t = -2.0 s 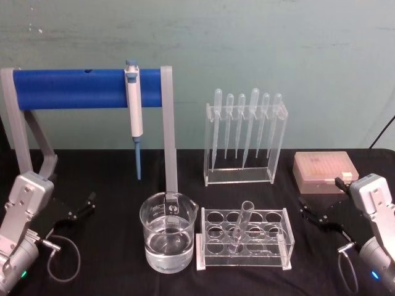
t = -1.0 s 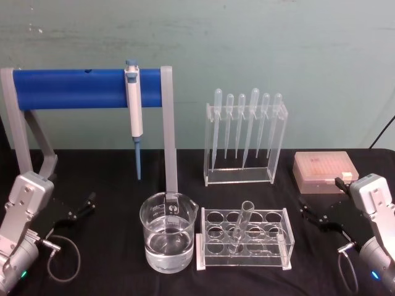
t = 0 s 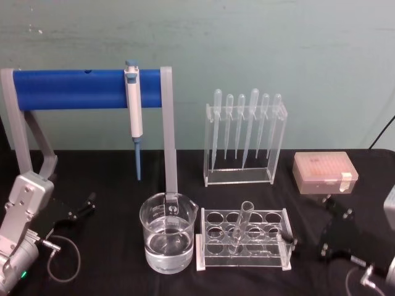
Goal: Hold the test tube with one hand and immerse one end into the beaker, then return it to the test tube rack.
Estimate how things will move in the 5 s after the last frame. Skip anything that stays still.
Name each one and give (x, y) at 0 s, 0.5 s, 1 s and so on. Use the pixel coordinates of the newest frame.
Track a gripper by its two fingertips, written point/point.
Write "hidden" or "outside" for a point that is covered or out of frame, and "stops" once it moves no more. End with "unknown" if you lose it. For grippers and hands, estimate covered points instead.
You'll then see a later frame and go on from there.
glass test tube: (241, 227) (241, 227) (241, 227) (241, 227) (241, 227) (244, 225) (242, 208) (239, 191) (229, 174) (187, 158) (182, 173)
robot's right gripper: (286, 230)/(311, 197) (245, 246)/(260, 204) (229, 236)/(244, 196) (225, 235)/(240, 196) (227, 228)/(237, 202) (232, 219)/(235, 210) (231, 213)/(234, 204) (228, 186)/(231, 177) (219, 162)/(223, 153) (173, 144)/(176, 134) (157, 161)/(160, 152)

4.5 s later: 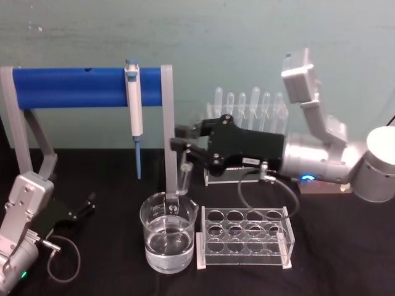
glass test tube: (187, 158) (182, 173) (176, 188) (172, 201) (171, 210) (171, 215) stops
robot's right gripper: (173, 144)/(176, 134) (157, 161)/(160, 152) (155, 183)/(158, 174) (158, 195)/(161, 186) (157, 203)/(160, 194) (156, 209)/(159, 200) stops

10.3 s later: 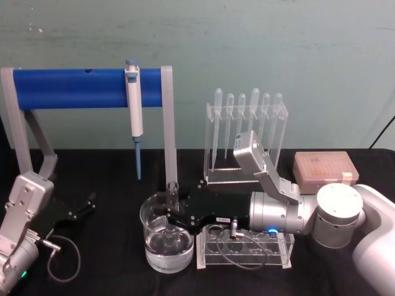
glass test tube: (171, 216) (171, 216) (171, 216) (173, 201) (178, 182) (200, 167) (231, 174) (246, 189) (246, 198) (246, 206) (243, 215)
robot's right gripper: (156, 209)/(159, 200) (156, 209)/(159, 200) (156, 209)/(159, 200) (155, 202)/(158, 193) (160, 173)/(163, 164) (184, 152)/(187, 143) (221, 163)/(225, 154) (233, 177)/(237, 169) (233, 188)/(237, 179) (234, 193)/(238, 185) (230, 206)/(234, 198)

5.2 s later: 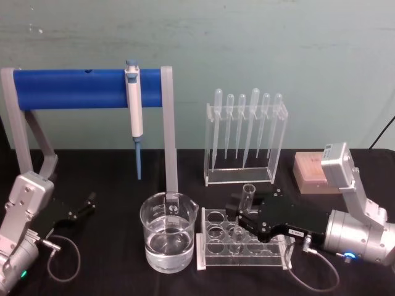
robot's right gripper: (229, 209)/(233, 201) (230, 213)/(234, 205) (230, 213)/(234, 205) (225, 219)/(235, 197) (223, 225)/(239, 190) (223, 205)/(243, 167) (258, 170)/(288, 143) (283, 182)/(318, 168) stops

